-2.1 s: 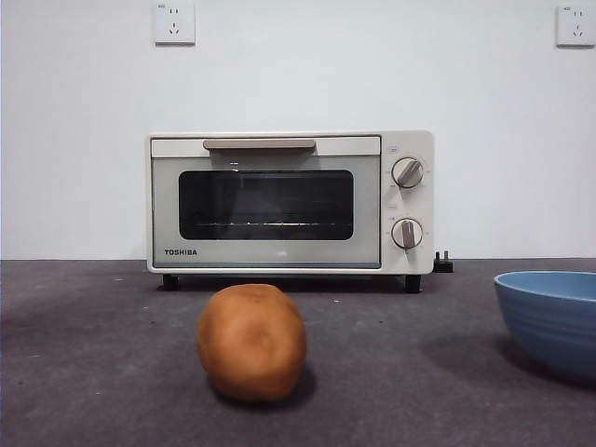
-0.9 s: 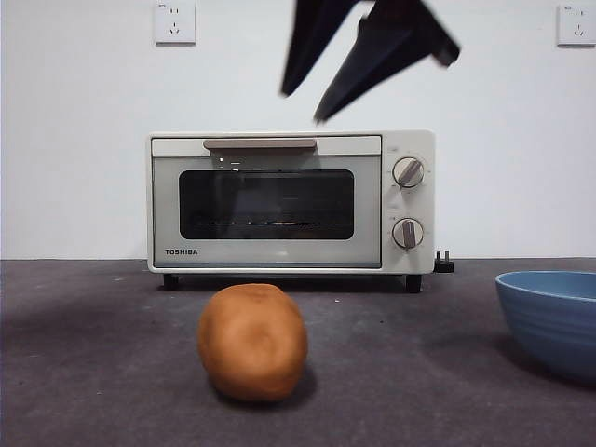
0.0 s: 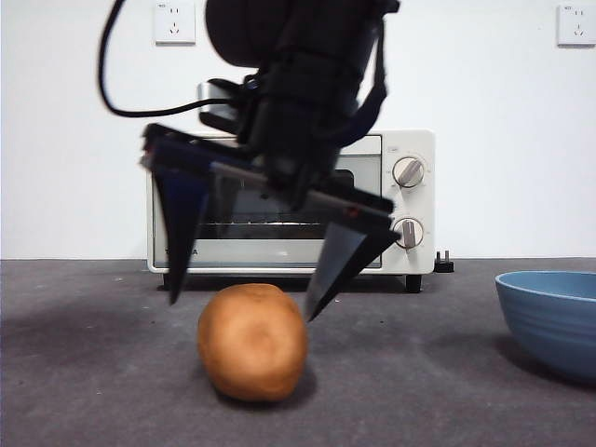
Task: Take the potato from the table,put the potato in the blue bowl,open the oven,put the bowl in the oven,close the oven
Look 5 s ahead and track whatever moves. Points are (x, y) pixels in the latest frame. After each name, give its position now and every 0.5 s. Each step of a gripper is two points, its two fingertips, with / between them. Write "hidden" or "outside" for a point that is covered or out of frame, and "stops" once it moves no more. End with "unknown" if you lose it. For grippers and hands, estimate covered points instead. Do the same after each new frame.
brown potato: (251, 343) (255, 339) (319, 155) hidden hidden (589, 244) (592, 263) (586, 311) stops
left gripper: outside outside outside outside outside outside outside outside outside (176, 76)/(179, 71) (226, 116)/(230, 113)
right gripper: (172, 304)/(309, 320) (195, 351)/(305, 336) (265, 176)/(359, 147) outside outside (536, 262)/(594, 262) (540, 283)/(594, 283) (539, 288)/(594, 288) (538, 221)/(594, 221) outside outside

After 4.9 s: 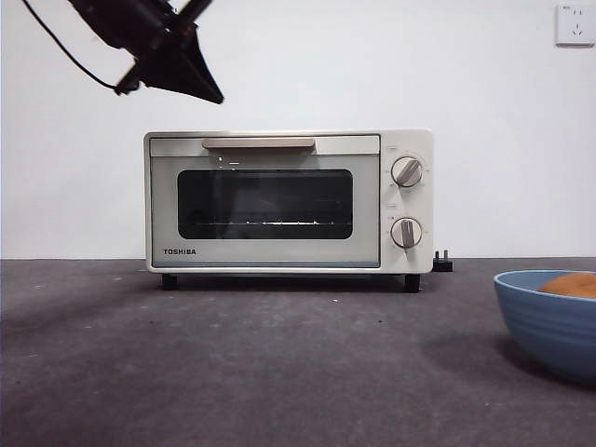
oven door with glass window: (265, 202) (265, 202) (264, 205) (259, 213) (253, 231) (249, 253) (248, 276) stops
left gripper: (220, 102)/(223, 99) (232, 136)/(236, 133) (233, 148)/(238, 146) (241, 170)/(247, 168) (243, 226)/(249, 224) (239, 272)/(245, 270) (257, 186)/(263, 184) outside outside outside outside

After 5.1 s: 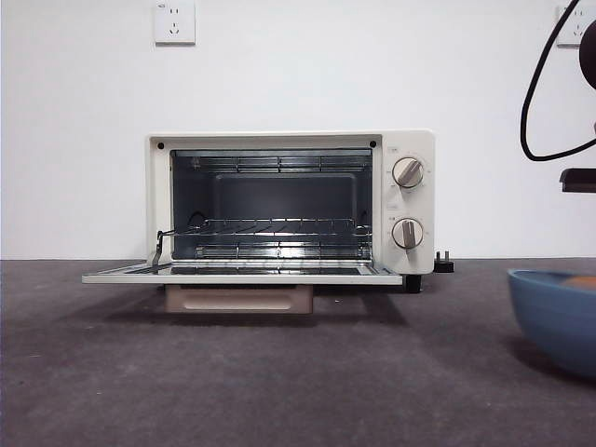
brown potato: (592, 315) (535, 271) hidden (283, 187) (293, 188) (308, 186) (310, 186) hidden hidden hidden hidden
blue bowl: (591, 323) (529, 280) (373, 148) (284, 193) (292, 195) (307, 193) (307, 197) (304, 205) stops
right gripper: outside outside (432, 148)/(437, 151) (334, 195)/(339, 198) (337, 198)/(342, 200) (348, 196)/(353, 197) (345, 194)/(353, 196) (338, 179)/(352, 182) (345, 117)/(358, 121) (359, 53)/(361, 54) outside

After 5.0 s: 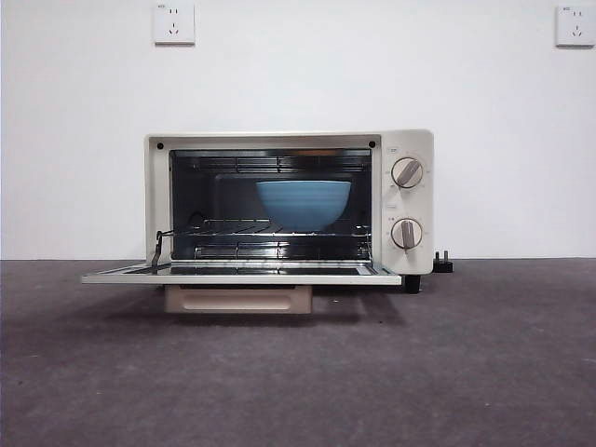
blue bowl: (304, 205) (304, 205) (304, 205) (304, 205) (304, 205) (305, 199) (307, 192) (307, 192) (306, 195) stops
oven door with glass window: (248, 277) (248, 277) (248, 277) (248, 277) (248, 276) (250, 260) (254, 235) (260, 210) (265, 202) stops
left gripper: outside (35, 107)/(42, 103) (40, 224)/(48, 219) (67, 301)/(74, 296) (93, 313)/(98, 307) (108, 290)/(113, 285) (128, 255)/(131, 251) (146, 200)/(149, 196) (164, 150)/(166, 147) (163, 148)/(166, 145) outside

